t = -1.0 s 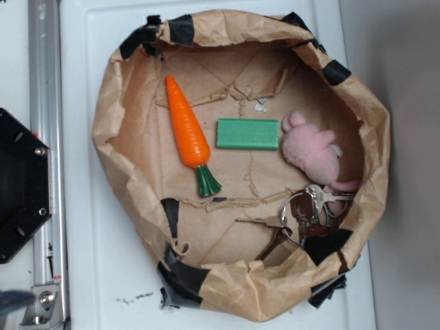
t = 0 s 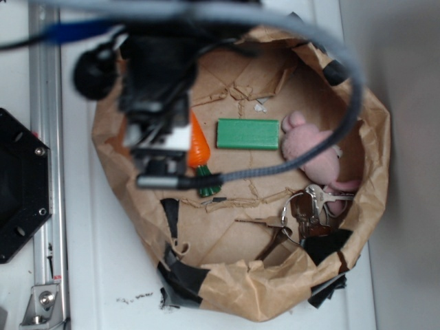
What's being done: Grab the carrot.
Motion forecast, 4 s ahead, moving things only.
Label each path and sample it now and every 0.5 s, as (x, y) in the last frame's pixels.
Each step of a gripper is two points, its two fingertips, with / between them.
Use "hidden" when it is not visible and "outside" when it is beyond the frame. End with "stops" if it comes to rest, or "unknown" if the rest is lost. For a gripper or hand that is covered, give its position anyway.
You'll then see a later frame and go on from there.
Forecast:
orange toy carrot: (191, 136) (191, 136) (191, 136) (191, 136) (193, 137) (194, 139) (207, 132) (211, 119) (206, 121)
green rectangular block: (247, 134) (247, 134) (247, 134) (247, 134) (248, 135) (249, 135) (256, 138) stops
black robot gripper: (129, 103)/(191, 93) (158, 108)/(219, 115) (164, 109)/(224, 120) (165, 117)/(215, 127) (168, 128)/(211, 128) (171, 141)/(209, 127) (192, 140)/(218, 120) (200, 130)/(222, 106) (192, 132)/(214, 103)

